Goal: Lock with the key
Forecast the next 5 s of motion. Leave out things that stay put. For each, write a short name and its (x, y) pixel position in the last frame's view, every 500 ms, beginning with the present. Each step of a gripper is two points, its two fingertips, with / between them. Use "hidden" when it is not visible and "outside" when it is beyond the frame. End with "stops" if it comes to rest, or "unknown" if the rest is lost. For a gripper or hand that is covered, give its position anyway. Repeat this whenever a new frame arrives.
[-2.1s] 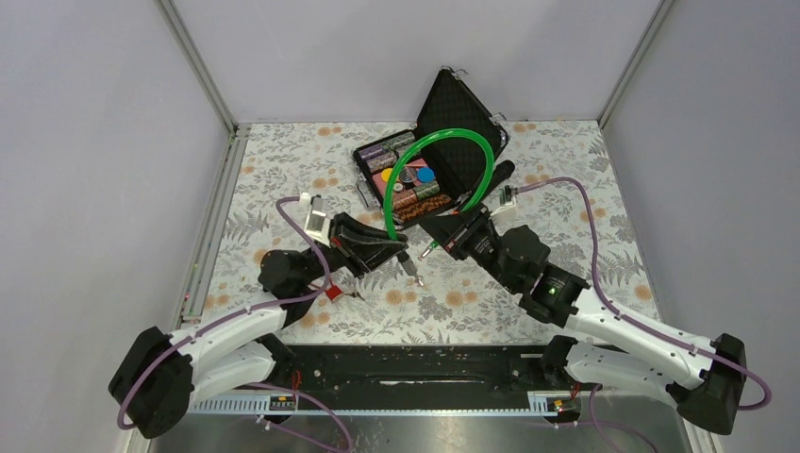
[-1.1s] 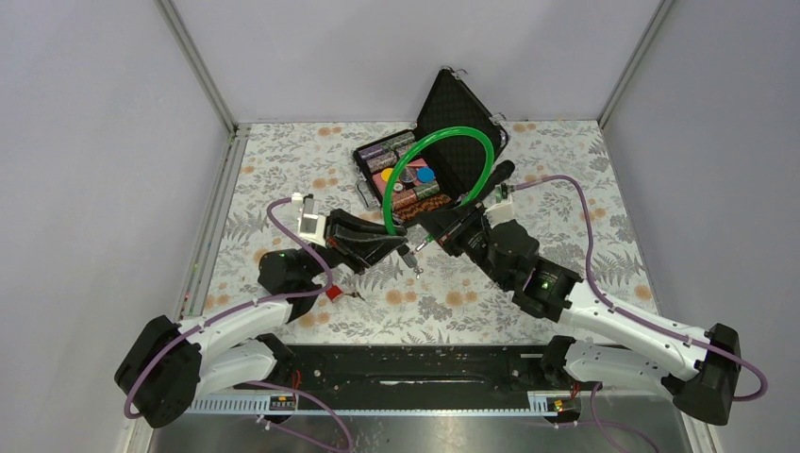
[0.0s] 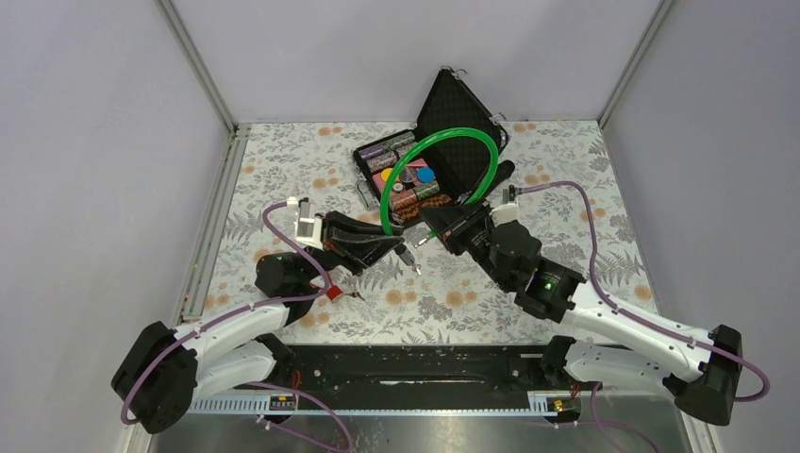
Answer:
green cable lock: (436, 191) (433, 193) (435, 191) (434, 189) (431, 188) (426, 182) (421, 179) (419, 182) (415, 185) (408, 178) (403, 179)
small silver keys: (416, 269) (414, 273) (415, 271) (411, 267) (412, 268) (408, 263) (404, 263) (402, 264) (398, 267) (396, 269) (390, 273)
robot's left gripper: (403, 231)/(403, 235) (404, 232)/(404, 236) (403, 231)/(404, 234) (403, 228)/(403, 232) (402, 229)/(403, 233) (400, 220)/(401, 224) (395, 219)/(396, 223) (390, 220)/(390, 224) (384, 224)/(384, 228) (374, 220)/(373, 224) (366, 222)/(365, 227)
robot's right gripper: (421, 208)/(422, 210) (412, 215)/(413, 217) (414, 212)/(415, 215) (413, 213)/(414, 215) (411, 213)/(412, 215) (402, 211)/(404, 213) (394, 214)/(395, 216) (395, 219)/(398, 224) (414, 225)/(424, 233) (405, 268)/(408, 252) (393, 277)/(383, 256)

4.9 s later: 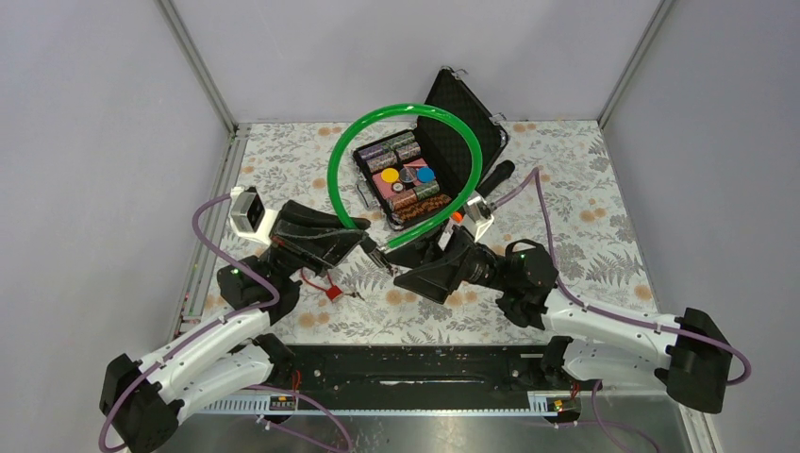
green cable lock: (404, 179) (397, 179) (388, 175) (393, 162) (406, 163) (406, 169) (414, 182) (457, 272) stops
small silver keys: (391, 273) (384, 277) (386, 284) (387, 265) (397, 258) (419, 276) (444, 269) hidden (464, 288) stops
robot's left gripper: (367, 222)/(365, 227) (360, 224)/(358, 229) (353, 222)/(352, 227) (360, 214)/(359, 218) (375, 200)/(376, 201) (367, 202)/(368, 204) (399, 216)/(400, 217) (433, 283)/(435, 283) (413, 284)/(432, 280) (372, 253)/(404, 248) (297, 232)/(331, 223)
robot's right gripper: (393, 277)/(384, 255) (380, 276)/(373, 268) (381, 276)/(377, 271) (382, 261)/(382, 261) (393, 252)/(393, 252) (419, 287)/(419, 287) (454, 264)/(454, 264) (471, 255)/(471, 255) (460, 273)/(461, 273) (465, 259)/(494, 262) (586, 232)/(618, 252)

